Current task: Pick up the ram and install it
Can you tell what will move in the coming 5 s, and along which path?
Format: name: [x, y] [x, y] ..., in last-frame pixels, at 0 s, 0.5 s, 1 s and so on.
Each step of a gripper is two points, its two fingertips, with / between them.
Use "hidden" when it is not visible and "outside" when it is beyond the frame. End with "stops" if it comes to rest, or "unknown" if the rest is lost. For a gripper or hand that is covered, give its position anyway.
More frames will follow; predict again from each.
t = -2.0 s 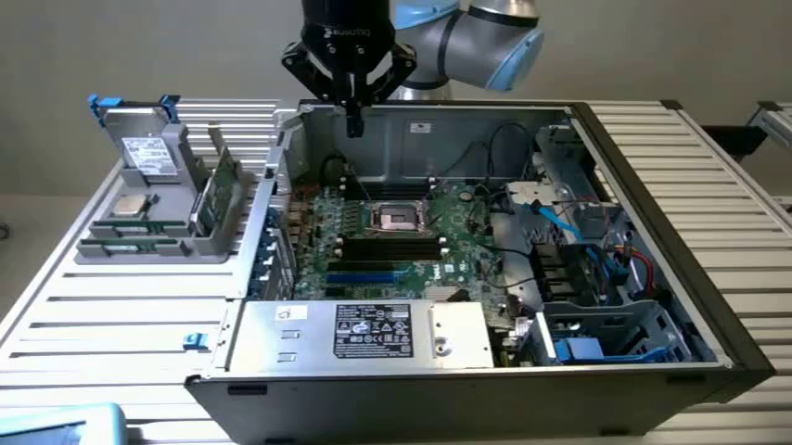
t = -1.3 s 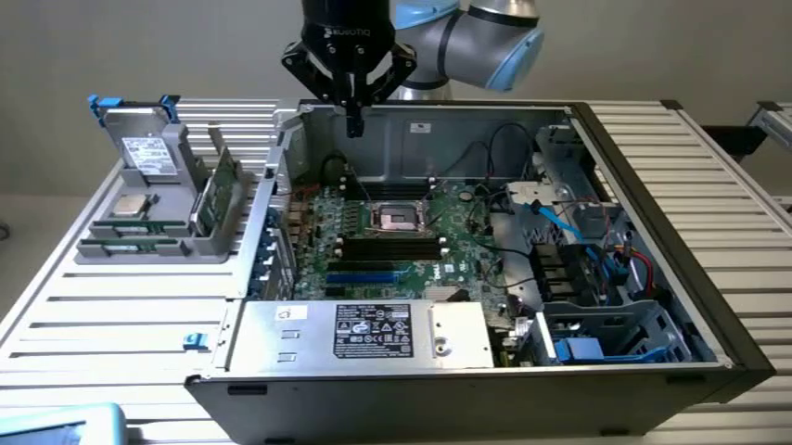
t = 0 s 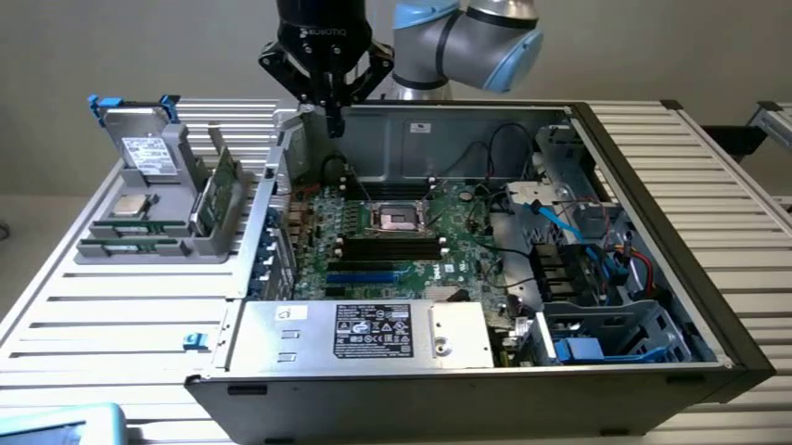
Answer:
gripper: [335, 131]/[334, 131] [316, 130]/[316, 130] [296, 130]/[295, 130] [279, 130]/[278, 130] [259, 130]/[258, 130] [239, 129]/[238, 129] [219, 128]/[218, 128] [200, 126]/[199, 126] [181, 125]/[180, 125] [162, 124]/[161, 123] [144, 122]/[143, 122]

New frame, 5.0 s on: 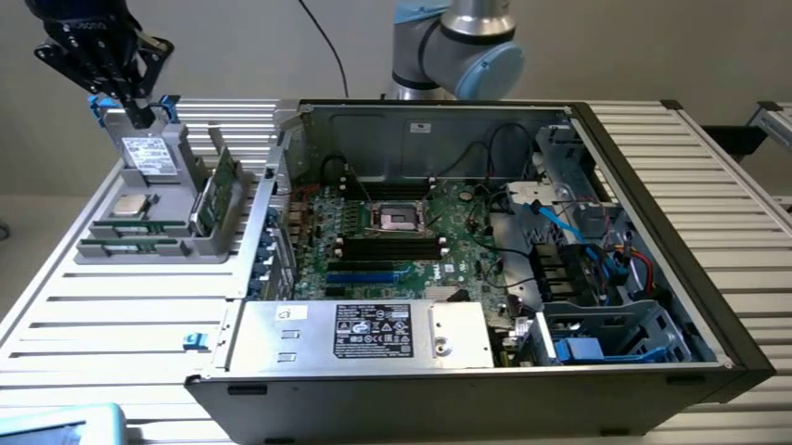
gripper: [144, 122]/[143, 122] [127, 121]/[126, 121] [109, 119]/[108, 119] [91, 118]/[90, 118] [83, 118]/[82, 118] stops

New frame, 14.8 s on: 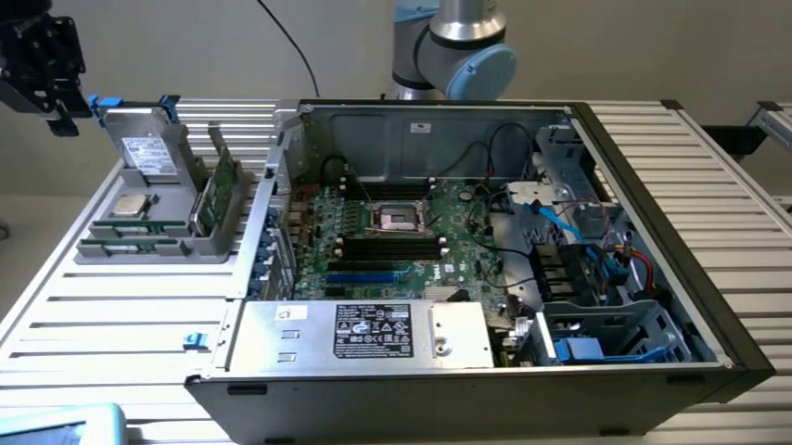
gripper: [80, 118]/[70, 131] [87, 123]/[75, 139] [92, 130]/[79, 147] [91, 138]/[78, 155] [94, 145]/[82, 162] [102, 151]/[90, 168] [105, 156]/[94, 174] [109, 162]/[98, 179] [112, 166]/[102, 184] [115, 173]/[105, 191] [118, 179]/[108, 197]

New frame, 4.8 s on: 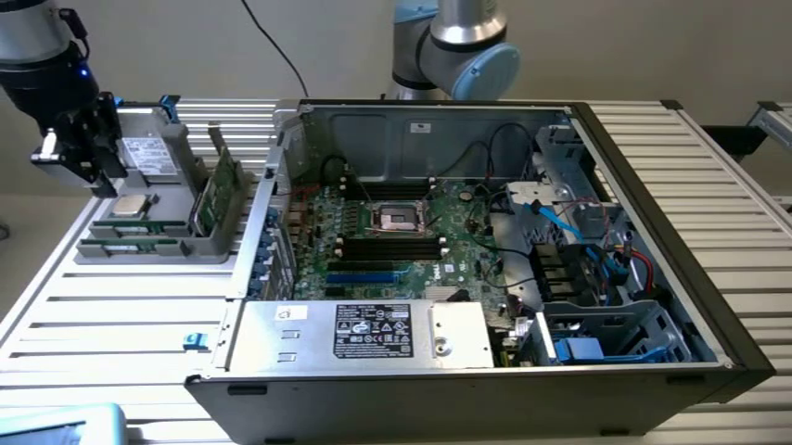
gripper: [117, 176]/[107, 194] [120, 182]/[110, 200] [123, 189]/[114, 207] [128, 195]/[119, 214] [130, 203]/[120, 222] [131, 210]/[122, 228] [134, 214]/[126, 233] [137, 219]/[129, 238] [140, 223]/[131, 242] [142, 228]/[134, 246] [144, 231]/[136, 250]

